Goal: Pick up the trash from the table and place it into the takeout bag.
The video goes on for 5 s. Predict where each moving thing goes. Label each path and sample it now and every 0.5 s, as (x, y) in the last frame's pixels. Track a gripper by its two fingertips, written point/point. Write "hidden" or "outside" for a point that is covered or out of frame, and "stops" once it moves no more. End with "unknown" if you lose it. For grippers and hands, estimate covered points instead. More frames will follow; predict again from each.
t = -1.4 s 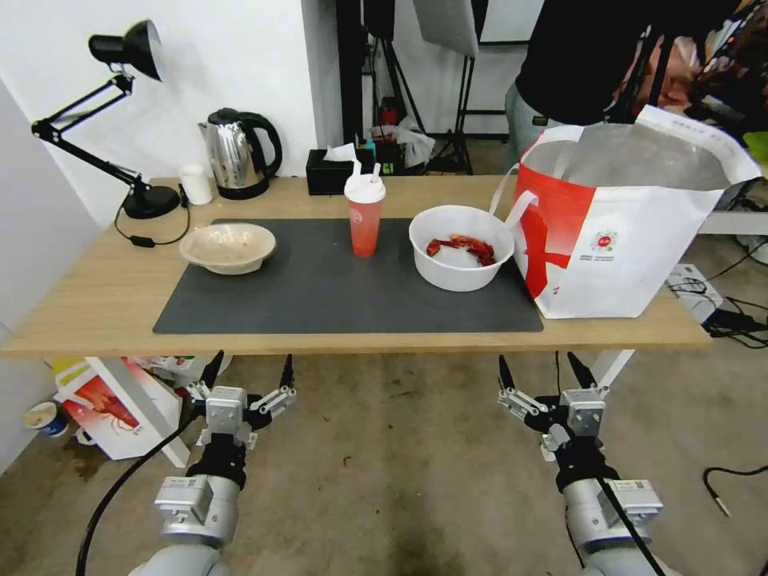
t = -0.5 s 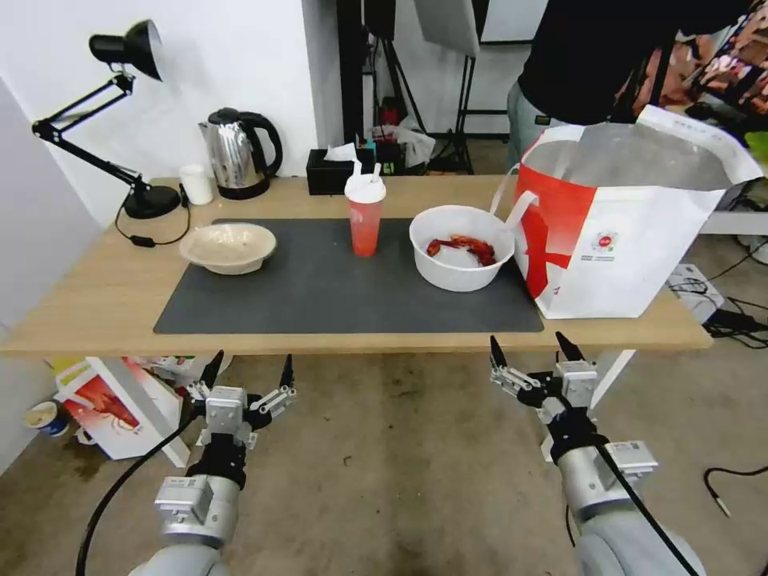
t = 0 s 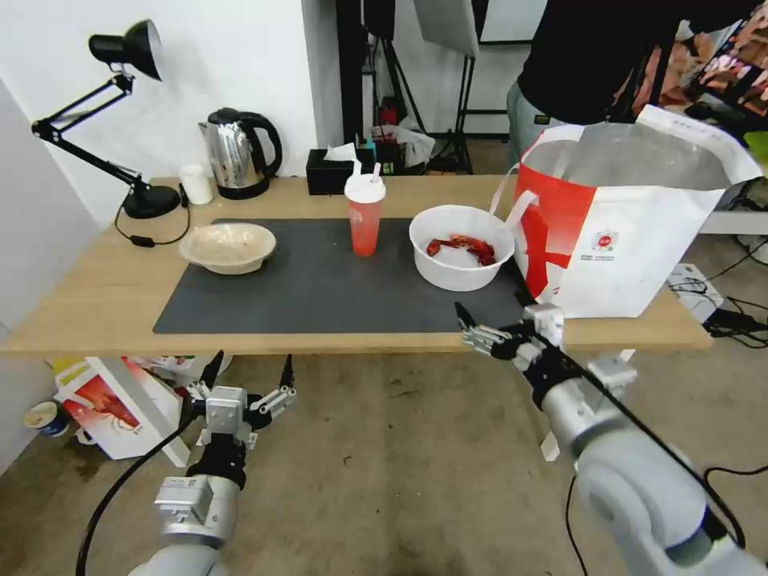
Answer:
robot's right gripper: (523, 300)/(465, 308) (492, 282)/(438, 301) (474, 220)/(429, 259) (467, 179)/(428, 224) (462, 151)/(429, 201) (452, 159)/(437, 210) (451, 162)/(435, 213) (444, 195)/(425, 235) (445, 211)/(424, 248) (458, 271)/(432, 310) (463, 277)/(437, 317)

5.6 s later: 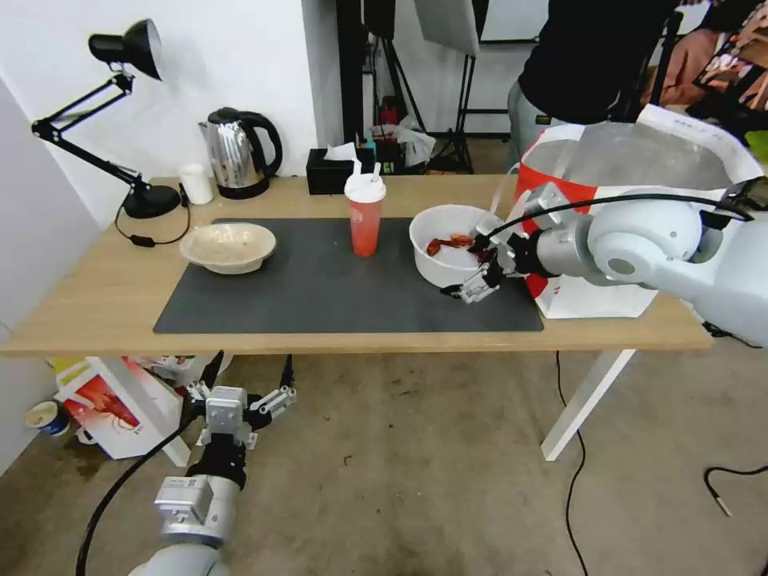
robot's right gripper: (470, 249)/(442, 287) (467, 239)/(439, 274) (458, 236)/(431, 268) (454, 237)/(427, 270) (454, 241)/(428, 272) (455, 243)/(429, 274) (454, 252)/(429, 284) (455, 254)/(430, 286) (455, 255)/(430, 286) (455, 256)/(430, 285) (451, 256)/(427, 280)

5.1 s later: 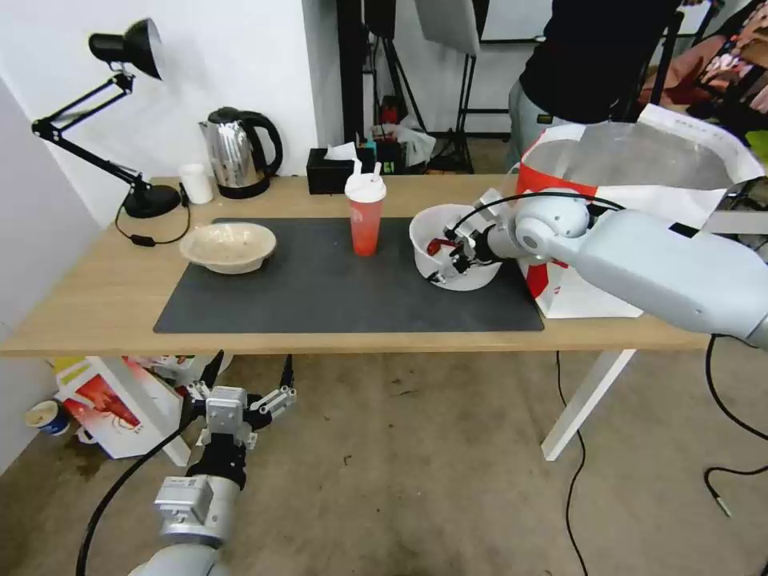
white plastic bowl with crayfish scraps: (461, 247) (462, 245) (462, 243) (465, 239) (469, 234) (473, 221) (471, 174) (457, 134) (439, 130) (431, 118) (412, 117)
robot's right gripper: (450, 256)/(428, 279) (441, 267)/(434, 274) (435, 266)/(433, 269) (435, 267)/(433, 270) (432, 260)/(432, 260) (438, 240)/(438, 240) (432, 176)/(432, 176) (418, 131)/(418, 131) (397, 131)/(397, 131) (396, 111)/(396, 111) (375, 123)/(375, 123)

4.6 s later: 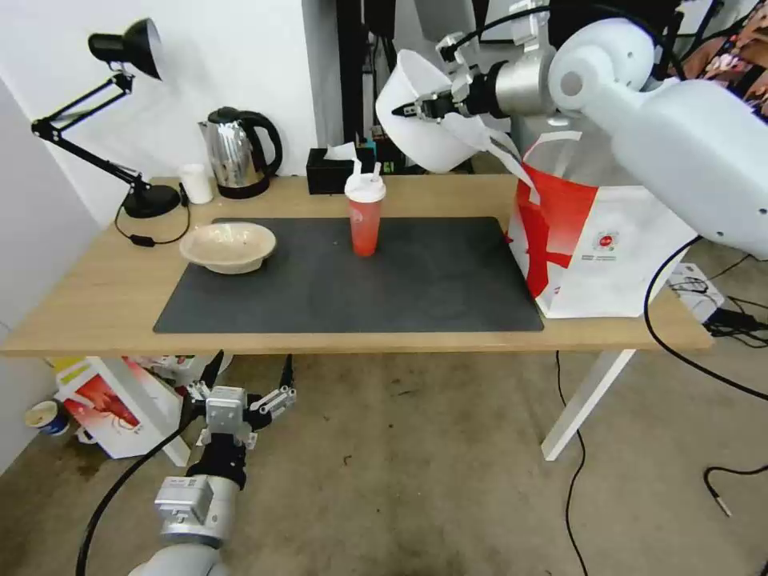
white plastic bowl with crayfish scraps: (430, 114) (407, 118) (385, 123) (414, 113) (455, 99) (509, 90) (574, 96) (613, 114) (624, 130) (628, 144) (624, 175)
robot's right gripper: (393, 111)/(393, 112) (371, 124)/(370, 124) (348, 118)/(348, 118) (350, 117)/(350, 117) (408, 97)/(408, 97) (475, 79)/(475, 79) (544, 98)/(544, 98) (581, 113)/(581, 113) (588, 133)/(588, 133) (587, 144)/(587, 144) (592, 144)/(582, 147)

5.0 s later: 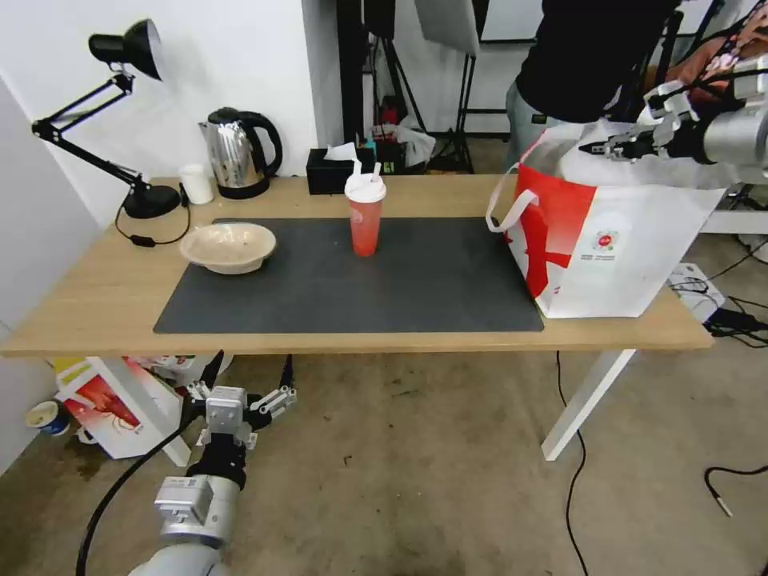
robot's right gripper: (592, 144)/(582, 147) (607, 137)/(575, 149) (611, 121)/(567, 136) (615, 27)/(573, 35) (583, 18)/(523, 13) (591, 80)/(517, 83) (587, 173)/(506, 183) (590, 242)/(506, 252) (593, 289)/(512, 293) (594, 328)/(517, 326) (586, 357)/(513, 351)

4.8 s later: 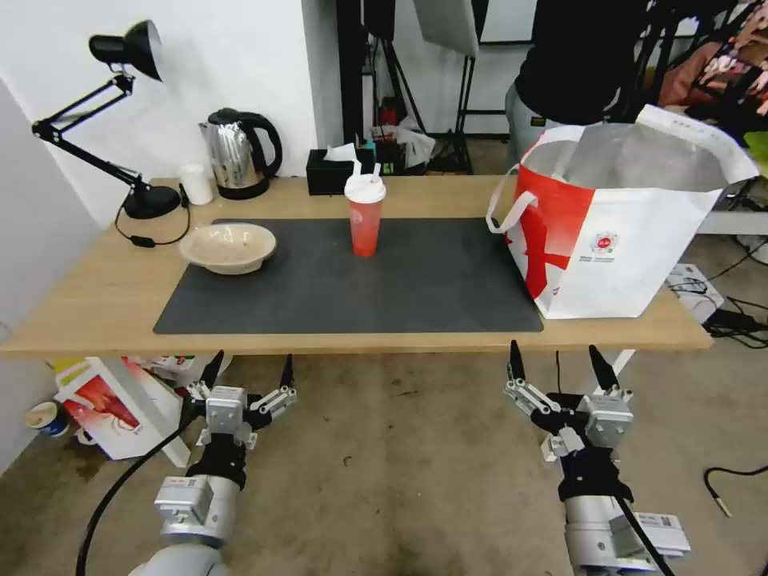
robot's right gripper: (589, 348)/(514, 343) (579, 371)/(508, 361) (574, 376)/(505, 368) (572, 369)/(503, 363) (574, 365)/(505, 360) (576, 364)/(507, 360) (587, 339)/(514, 338) (517, 277)/(455, 289) (461, 241)/(406, 268) (444, 225)/(393, 244) (459, 210)/(407, 222)

